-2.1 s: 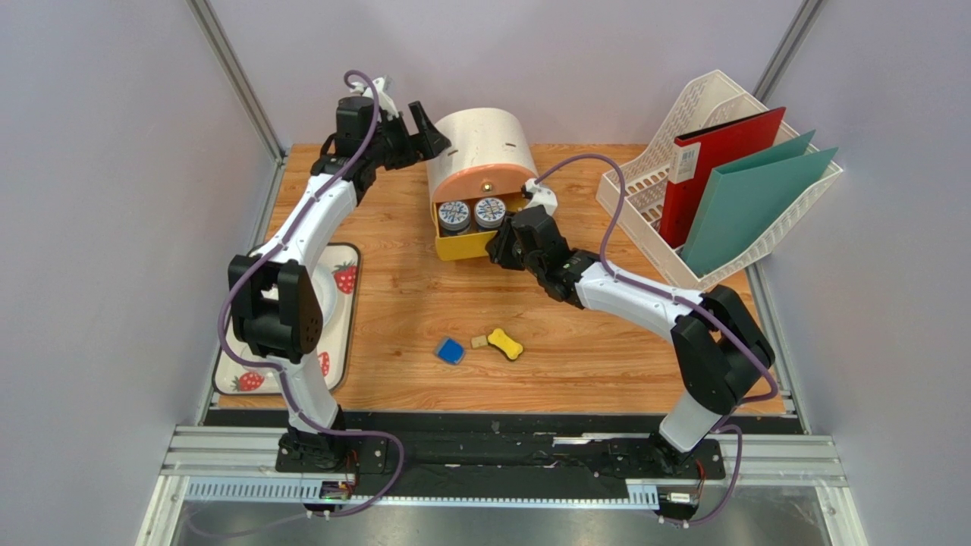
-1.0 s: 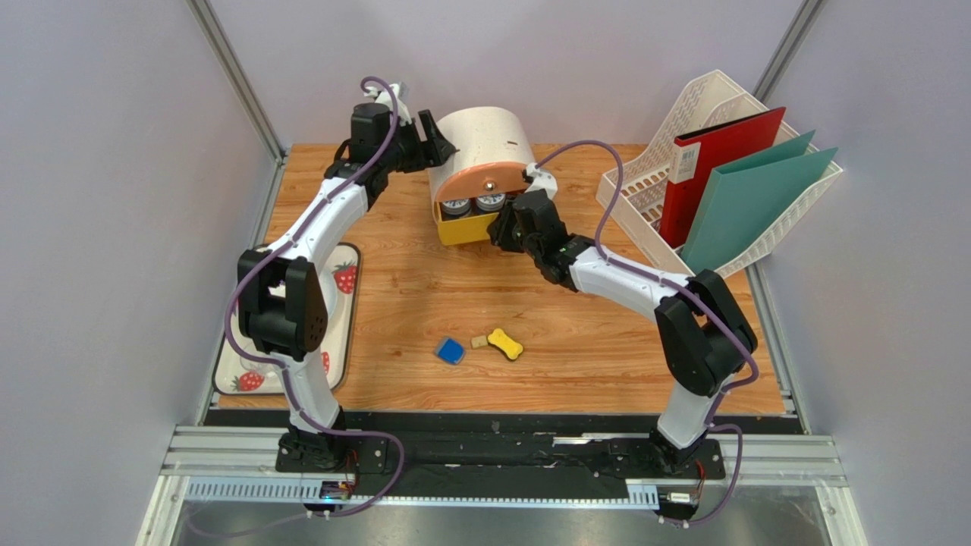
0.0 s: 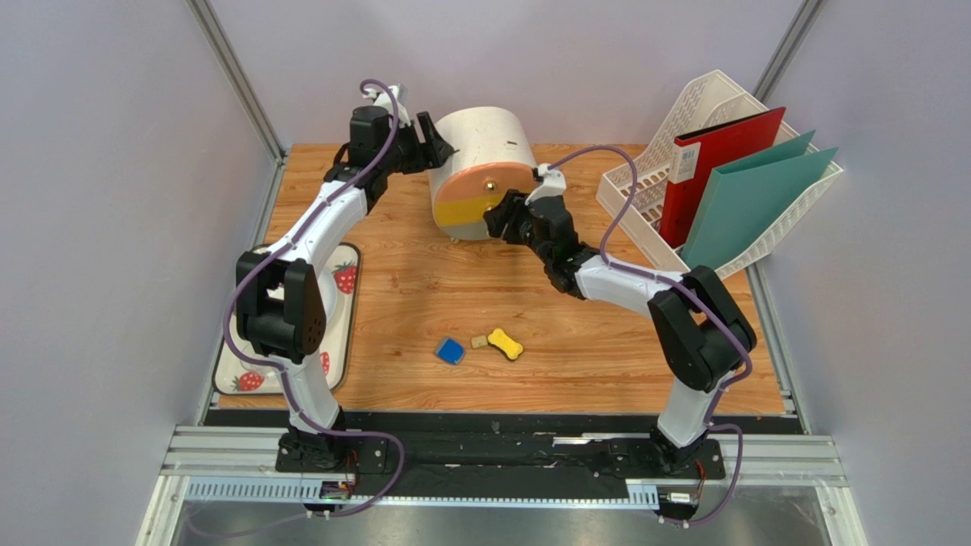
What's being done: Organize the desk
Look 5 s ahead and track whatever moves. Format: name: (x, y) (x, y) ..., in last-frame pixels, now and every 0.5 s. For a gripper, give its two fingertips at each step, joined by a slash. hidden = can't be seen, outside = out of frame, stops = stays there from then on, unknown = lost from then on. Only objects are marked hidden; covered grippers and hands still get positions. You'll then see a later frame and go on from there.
grey drawer: (482, 228) (484, 228) (486, 228) (489, 228) (495, 239) (500, 245) stops
robot's left gripper: (428, 155)/(455, 151) (427, 156)/(455, 151) (428, 157)/(455, 152) (428, 157)/(455, 153) (431, 160)/(457, 154) (428, 162)/(456, 156) (421, 174)/(453, 168) (395, 183)/(431, 176) (381, 188)/(417, 182) (378, 196)/(415, 189) (375, 195)/(412, 188)
robot's right gripper: (487, 214)/(506, 216) (483, 233)/(500, 234) (487, 227)/(502, 229) (491, 229)/(497, 230) (498, 256)/(504, 257) (490, 267)/(517, 264) (504, 326)/(530, 313) (504, 346)/(529, 330) (495, 357)/(517, 338) (489, 357)/(493, 354) (503, 260)/(509, 257)

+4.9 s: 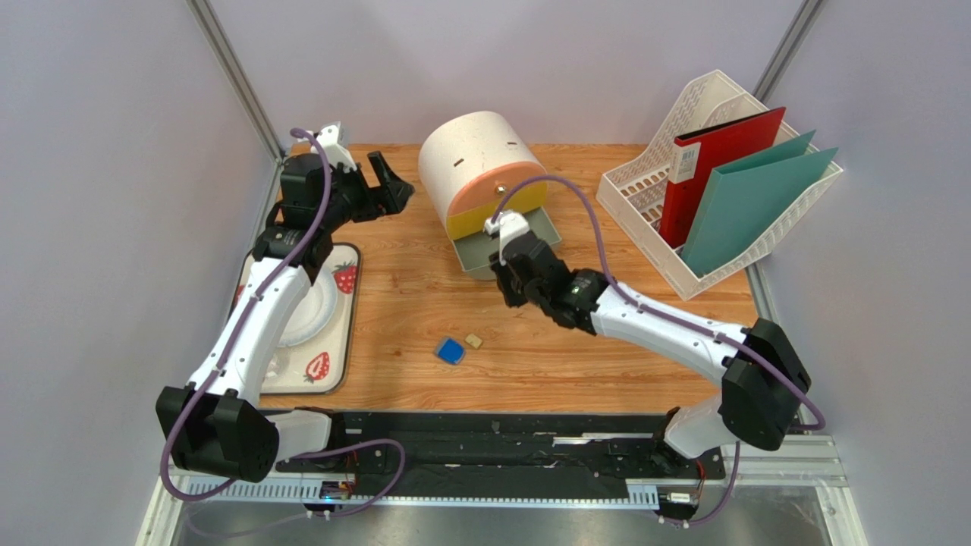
robot's left gripper: (375, 194)/(412, 187) (375, 197)/(412, 190) (377, 198)/(413, 191) (374, 199)/(410, 192) (372, 206)/(409, 199) (368, 209)/(405, 201) (369, 209)/(406, 202) (371, 209)/(408, 201) (372, 208)/(408, 201) (365, 208)/(402, 201) (357, 209)/(395, 200)
robot's right gripper: (501, 285)/(507, 282) (496, 246)/(503, 243) (487, 240)/(502, 235) (466, 289)/(486, 277) (478, 351)/(494, 337) (468, 348)/(481, 337) (488, 307)/(491, 305) (503, 226)/(507, 225) (488, 244)/(515, 237) (457, 309)/(480, 290) (446, 368)/(466, 346)

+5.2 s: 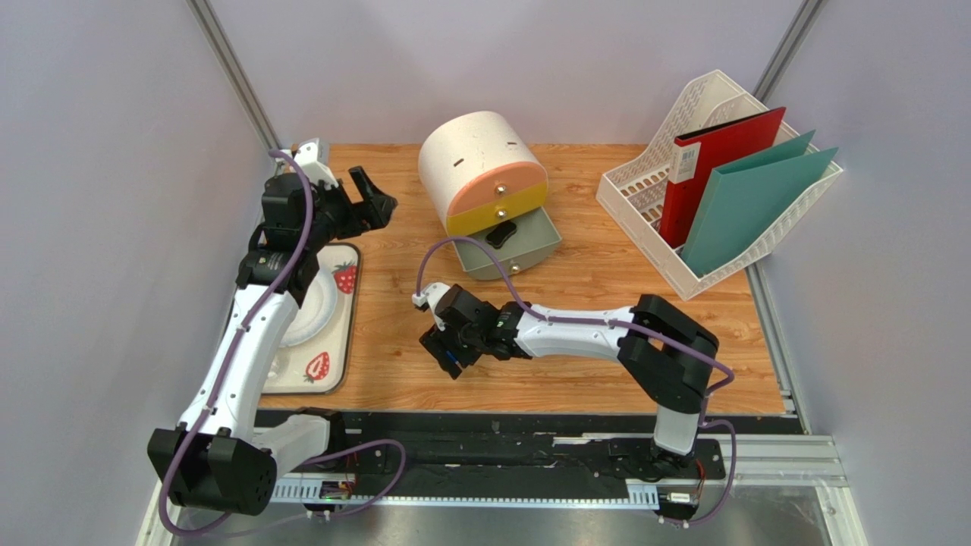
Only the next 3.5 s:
blue square block: (451, 355) hidden hidden hidden (511, 243) (505, 246) (505, 246) hidden
robot's left gripper: (356, 209)/(394, 200) (355, 211)/(393, 201) (365, 210)/(401, 200) (385, 191)/(417, 182) (398, 183)/(430, 175) (392, 184)/(425, 178) (390, 190)/(424, 183) (389, 198)/(423, 192)
robot's right gripper: (444, 366)/(464, 343) (450, 358)/(461, 345) (483, 280)/(498, 271) (506, 241)/(522, 236) (502, 242)/(532, 233) (524, 272)/(548, 268) (501, 255)/(525, 252) (488, 236)/(519, 234)

